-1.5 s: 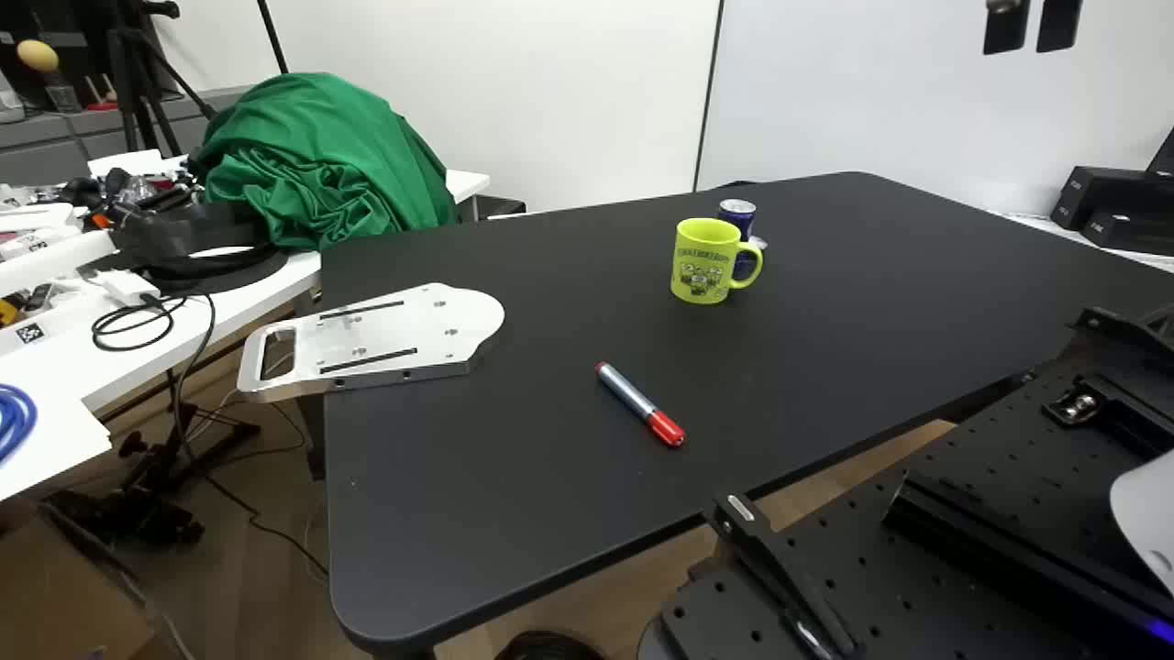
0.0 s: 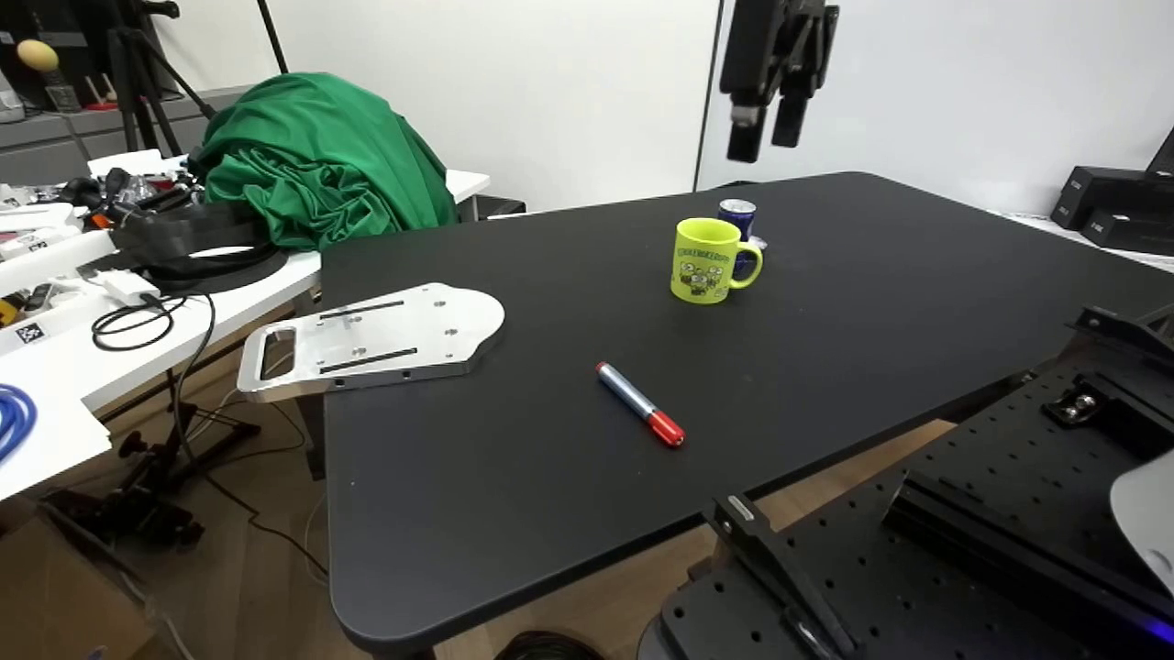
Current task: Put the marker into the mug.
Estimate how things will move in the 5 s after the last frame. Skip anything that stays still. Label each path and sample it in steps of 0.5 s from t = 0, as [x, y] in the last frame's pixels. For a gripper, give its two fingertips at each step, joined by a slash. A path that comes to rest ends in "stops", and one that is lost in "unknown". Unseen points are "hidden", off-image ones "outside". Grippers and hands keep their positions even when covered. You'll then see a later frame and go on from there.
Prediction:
marker with red cap: [640, 403] [640, 403] [640, 403] [644, 400] [660, 381] stops
gripper: [781, 143]/[742, 156] [700, 263]/[639, 294] [685, 353]/[608, 386] [647, 407]/[566, 432] [645, 396]/[569, 415] [652, 394]/[579, 414] [654, 362]/[580, 380] [669, 345]/[597, 361] [681, 363]/[611, 382] [661, 386]/[625, 397] [657, 382]/[639, 387]

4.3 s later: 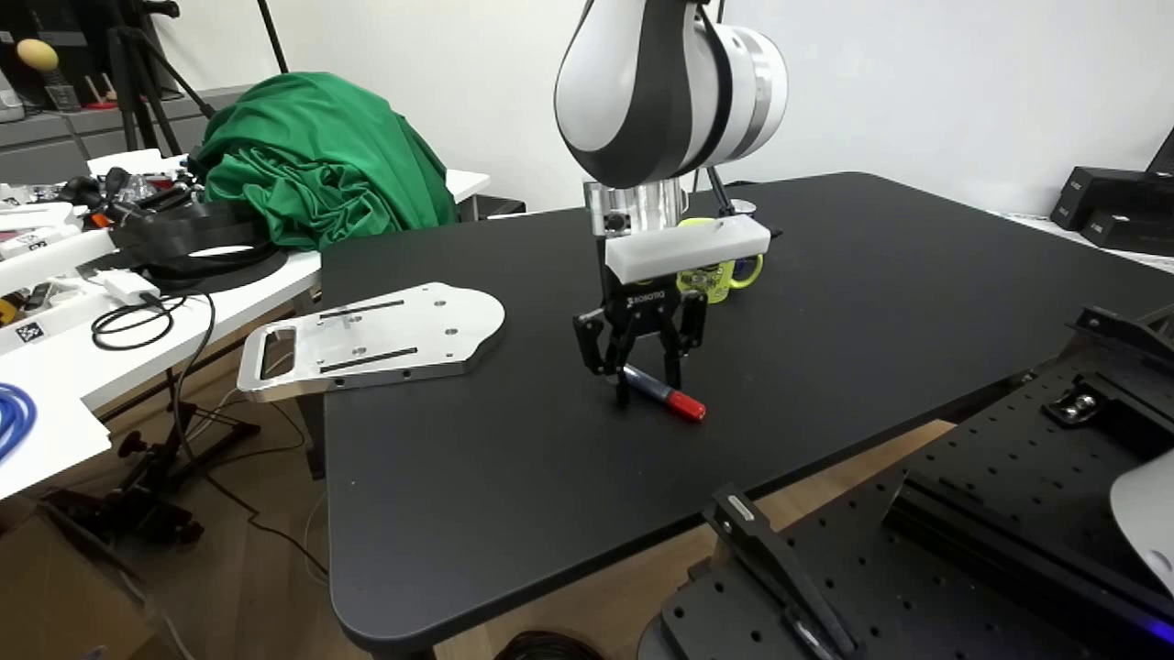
marker with red cap: [658, 389] [654, 390] [659, 359] [672, 253] [689, 198] [704, 171] [710, 187] [718, 210] [718, 238] [711, 257] [710, 257]
gripper: [671, 382]/[624, 397] [652, 385]/[634, 390] [663, 361]/[645, 365] [677, 269]/[657, 269] [701, 182]/[681, 178] [714, 180]/[696, 176] [718, 193]/[701, 188] [728, 211]/[712, 206] [733, 236]/[710, 229] [733, 223]/[680, 205] [711, 176]/[647, 152]

